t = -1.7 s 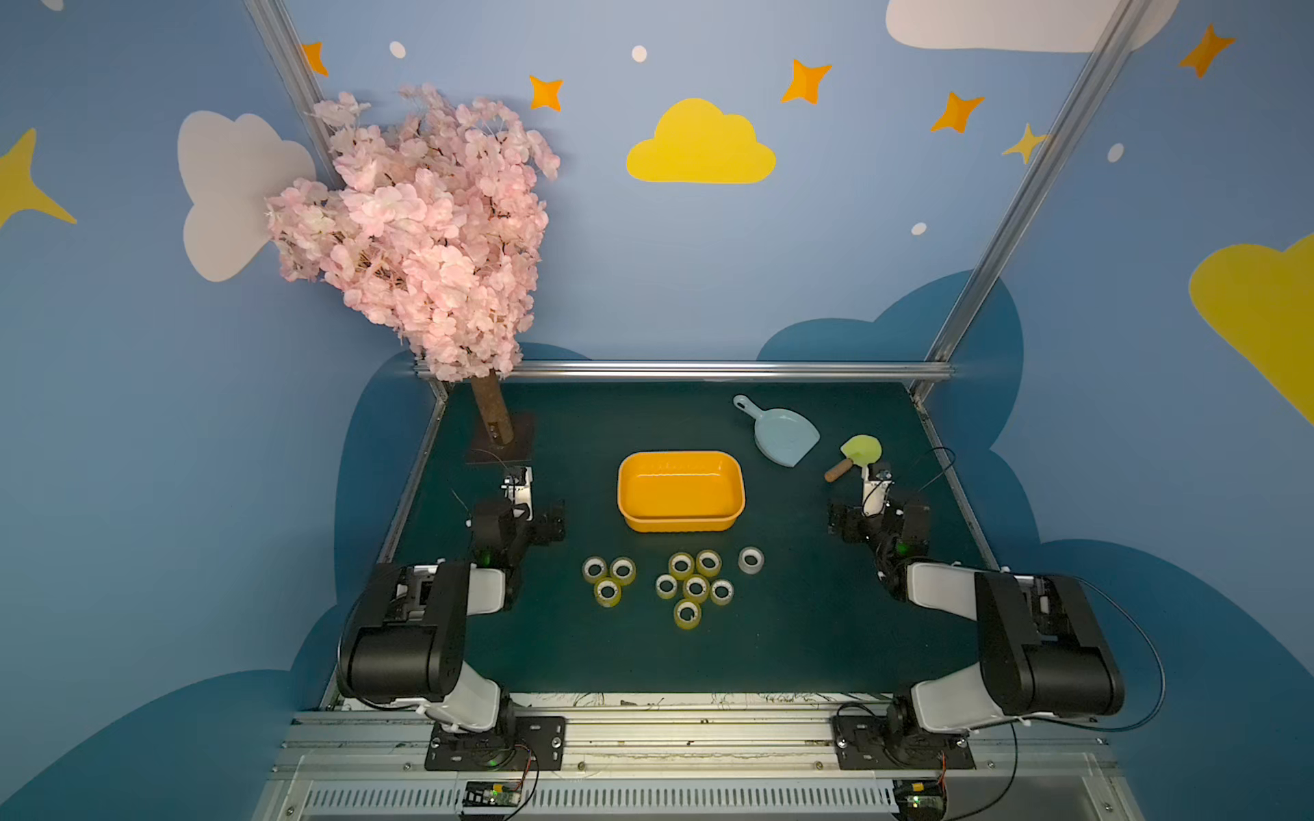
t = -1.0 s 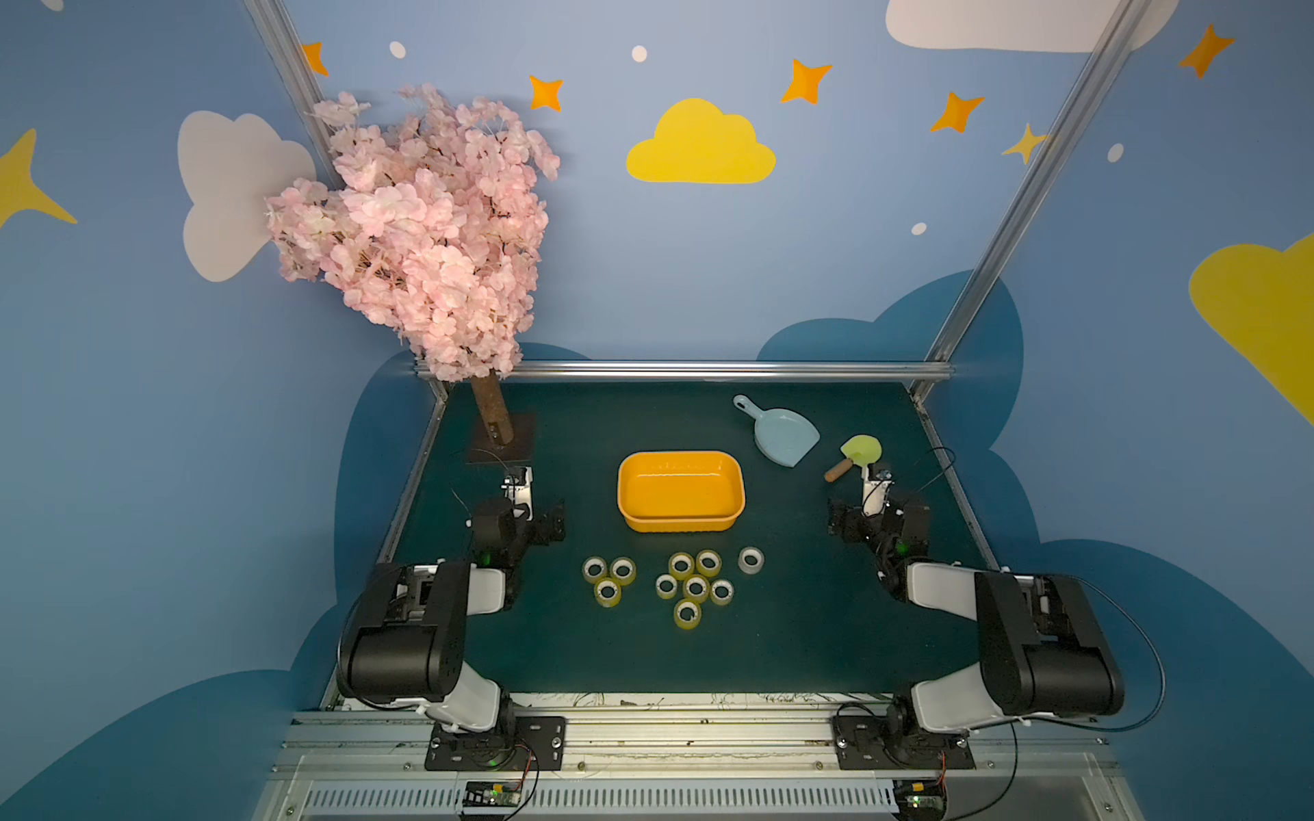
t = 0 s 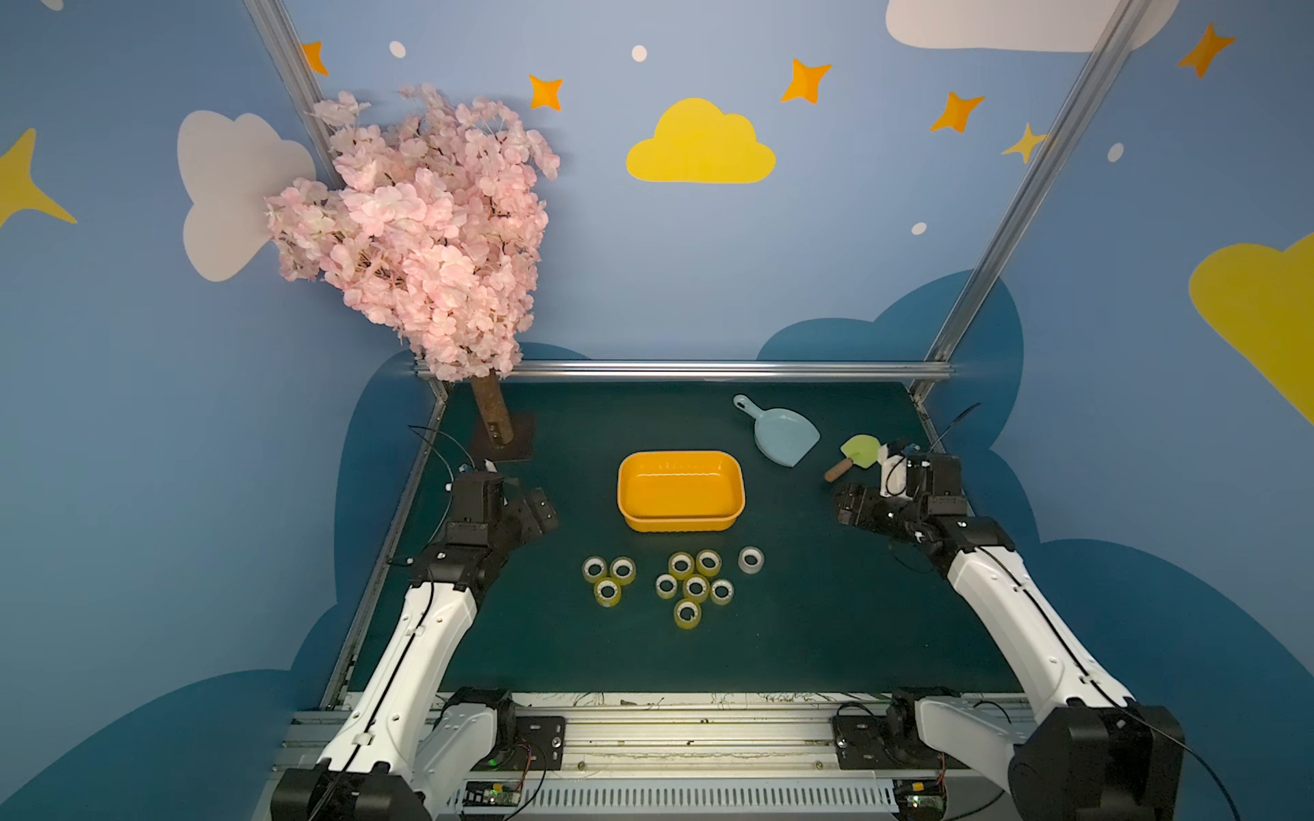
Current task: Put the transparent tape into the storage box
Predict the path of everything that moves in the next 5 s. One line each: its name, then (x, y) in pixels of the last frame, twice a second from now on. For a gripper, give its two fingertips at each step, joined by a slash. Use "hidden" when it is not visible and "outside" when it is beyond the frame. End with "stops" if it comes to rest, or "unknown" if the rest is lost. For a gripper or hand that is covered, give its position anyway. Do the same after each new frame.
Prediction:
clear tape roll: (749, 560) (749, 560) (749, 560) (749, 560) (749, 560) (751, 560) (756, 563) (767, 573) (770, 561) (763, 534) (737, 502)
left gripper: (556, 523)/(546, 499) (580, 532)/(574, 512) (591, 537)/(587, 518) (593, 538)/(589, 519) (593, 538)/(589, 519) (595, 538)/(591, 519) (595, 538)/(591, 519) (595, 539)/(591, 521) (598, 513)/(594, 491) (602, 493)/(598, 469) (610, 483)/(605, 460)
right gripper: (840, 517)/(842, 497) (800, 554)/(805, 532) (773, 564)/(778, 544) (759, 560)/(763, 542) (751, 558)/(758, 544) (751, 557)/(760, 549) (754, 560)/(763, 556) (765, 571)/(774, 566) (771, 562)/(775, 554) (767, 538)/(768, 527) (741, 505)/(743, 495)

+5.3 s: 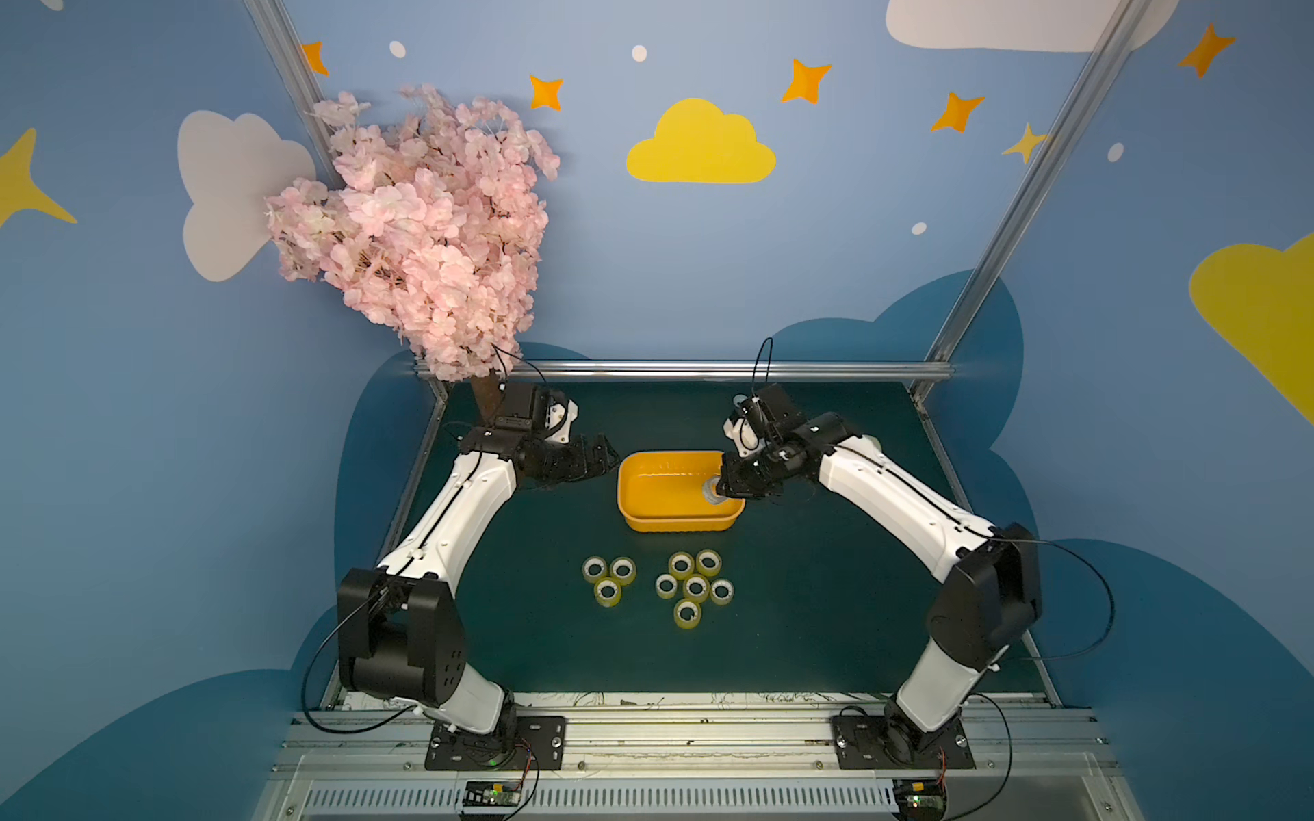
clear tape roll: (714, 491) (687, 489) (659, 487) (642, 488) stops
left gripper: (616, 466)/(610, 445) (612, 464)/(604, 444) (608, 461)/(597, 442) (606, 461)/(594, 442) (613, 470)/(603, 451) (618, 491)/(613, 471) (614, 503)/(612, 484) stops
right gripper: (719, 493)/(721, 484) (690, 490)/(694, 483) (662, 488)/(667, 481) (648, 487)/(654, 478) (673, 496)/(680, 479) (722, 533)/(729, 513) (747, 578)/(750, 557) (739, 587)/(742, 568) stops

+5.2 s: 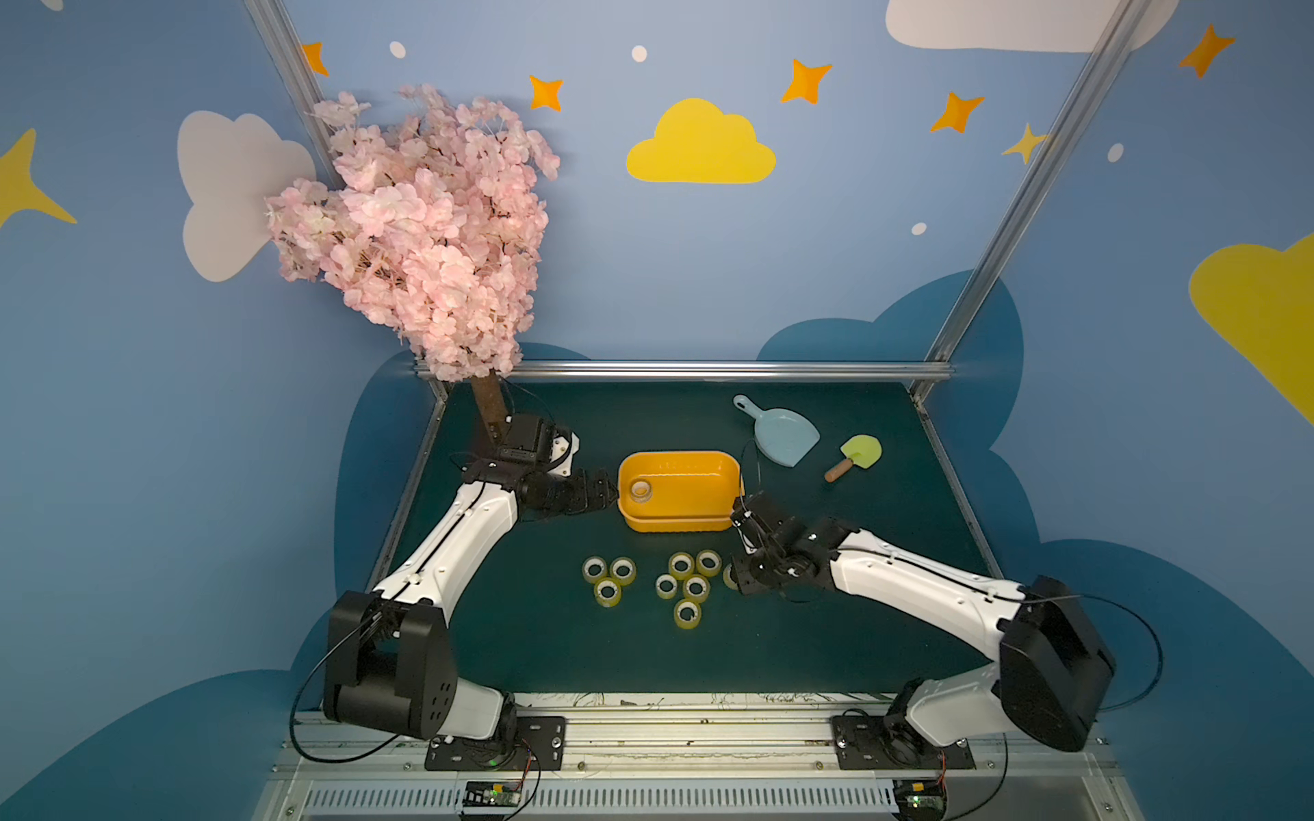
small yellowish tape roll: (733, 577) (747, 549) (724, 504) (698, 477) (683, 483) (670, 489) stops
left gripper: (616, 501)/(614, 482) (623, 463)/(619, 443) (622, 466)/(618, 445) (618, 472)/(613, 450) (614, 466)/(607, 446) (610, 462)/(602, 444) (612, 464)/(603, 445) (622, 469)/(615, 449) stops
right gripper: (735, 583)/(737, 573) (754, 556)/(754, 545) (729, 510)/(731, 500) (702, 482)/(704, 473) (685, 487)/(689, 479) (673, 488)/(680, 481) (682, 478)/(690, 462) (728, 522)/(735, 502) (737, 562)/(742, 543) (728, 568)/(734, 553) (717, 567)/(724, 558)

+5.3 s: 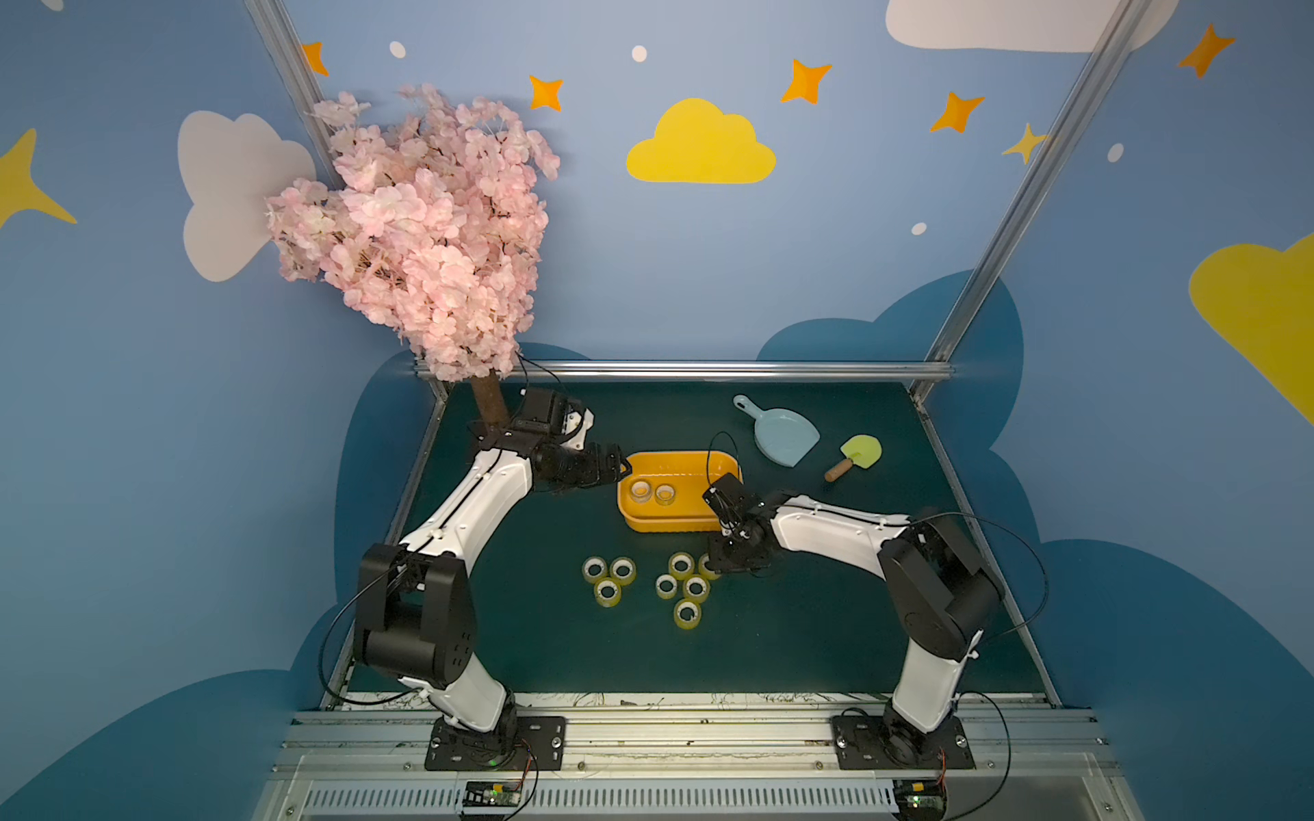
yellowish tape roll: (710, 566) (730, 565) (756, 562) (753, 531) (727, 488) (718, 497) (702, 491) (690, 492) stops
right gripper: (710, 566)/(719, 560) (731, 568)/(735, 559) (760, 567)/(761, 557) (758, 538)/(758, 527) (729, 493)/(731, 482) (717, 498)/(722, 491) (700, 491)/(706, 484) (694, 488)/(700, 479) (718, 509)/(726, 491) (731, 559)/(734, 538) (698, 567)/(704, 548)

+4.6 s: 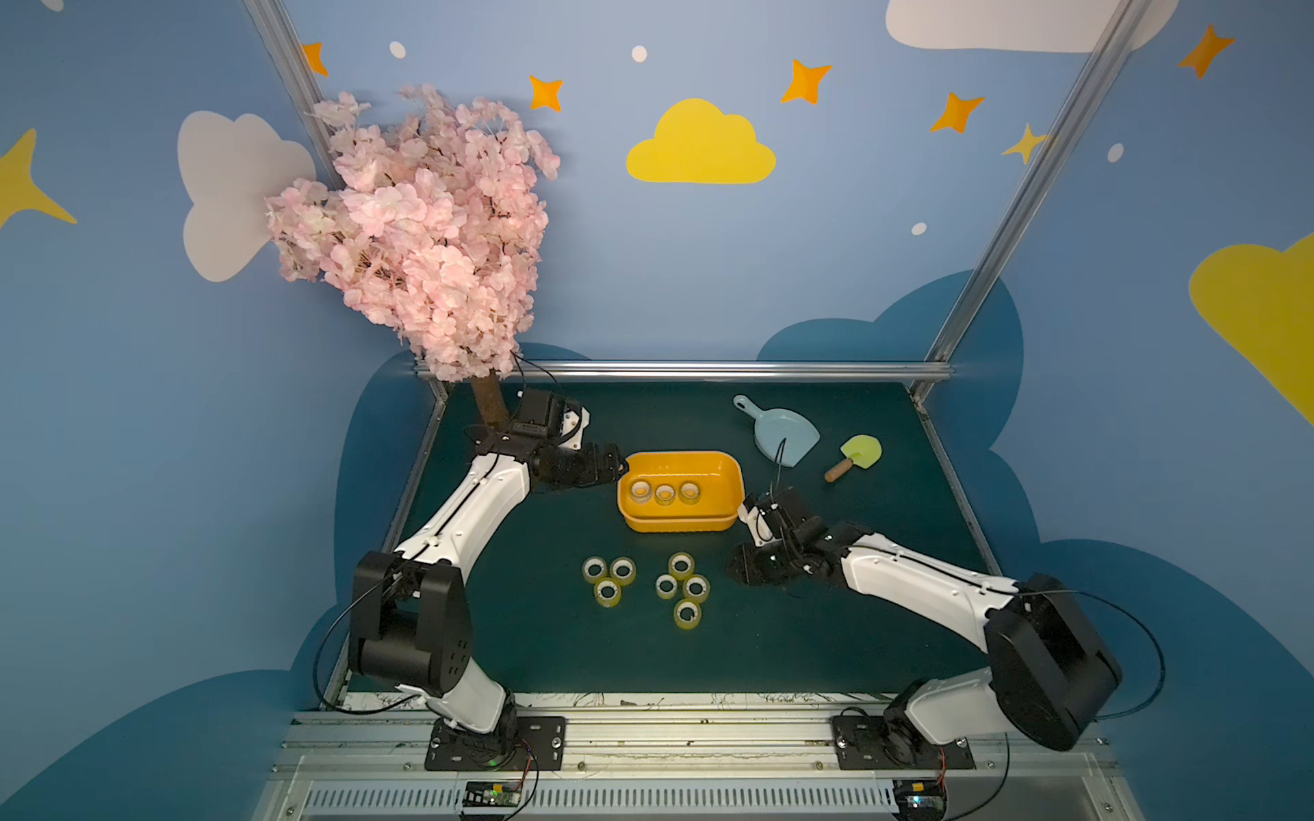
yellowish tape roll: (680, 566) (680, 566) (686, 567) (693, 567) (714, 538) (724, 494) (720, 480) (721, 488) stops
left gripper: (626, 474)/(622, 454) (626, 474)/(622, 454) (626, 474)/(622, 454) (626, 474)/(622, 454) (626, 474)/(622, 454) (626, 474)/(622, 454) (627, 474)/(622, 454) (626, 476)/(621, 455) (621, 480)/(618, 457) (623, 494)/(621, 470) (620, 511)/(620, 488)
right gripper: (733, 575)/(735, 554) (686, 564)/(692, 546) (685, 566)/(693, 556) (691, 567)/(699, 561) (713, 543)/(715, 532) (721, 499)/(725, 489) (715, 484)/(722, 476) (721, 500)/(727, 488) (732, 519)/(736, 499) (732, 576)/(735, 556) (707, 593)/(713, 574)

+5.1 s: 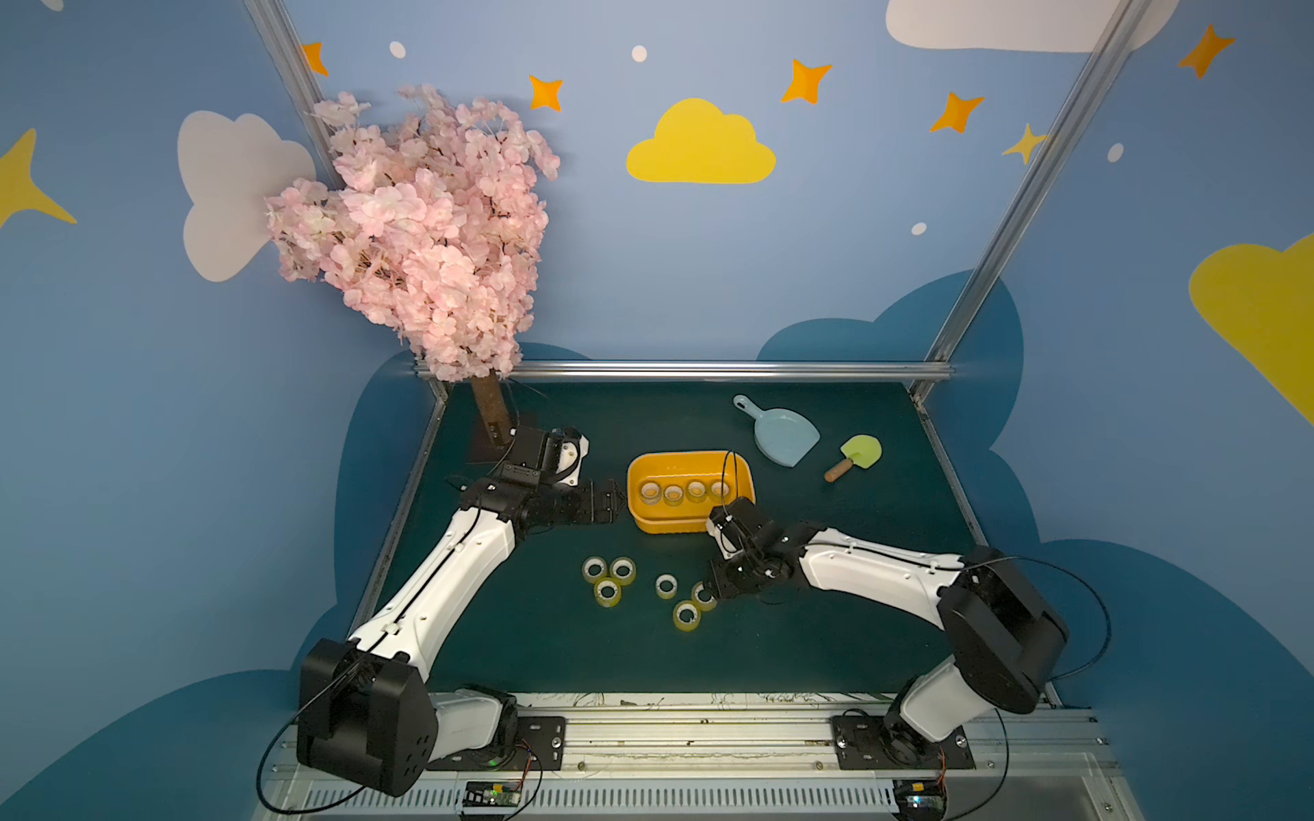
yellowish tape roll: (704, 595) (705, 595) (712, 591) (712, 565) (689, 526) (671, 506) (661, 512) stops
left gripper: (620, 513)/(620, 491) (618, 513)/(618, 490) (612, 511)/(612, 487) (612, 513)/(612, 489) (616, 513)/(616, 491) (616, 510)/(615, 490) (612, 504)/(608, 483) (604, 497)/(597, 476) (594, 492)/(586, 470) stops
right gripper: (704, 595)/(710, 577) (705, 595)/(714, 587) (712, 592)/(719, 585) (715, 571)/(718, 561) (689, 531)/(694, 522) (670, 507)/(676, 498) (661, 509)/(668, 497) (666, 515)/(672, 499) (686, 540)/(689, 520) (706, 573)/(706, 552) (712, 579)/(712, 558)

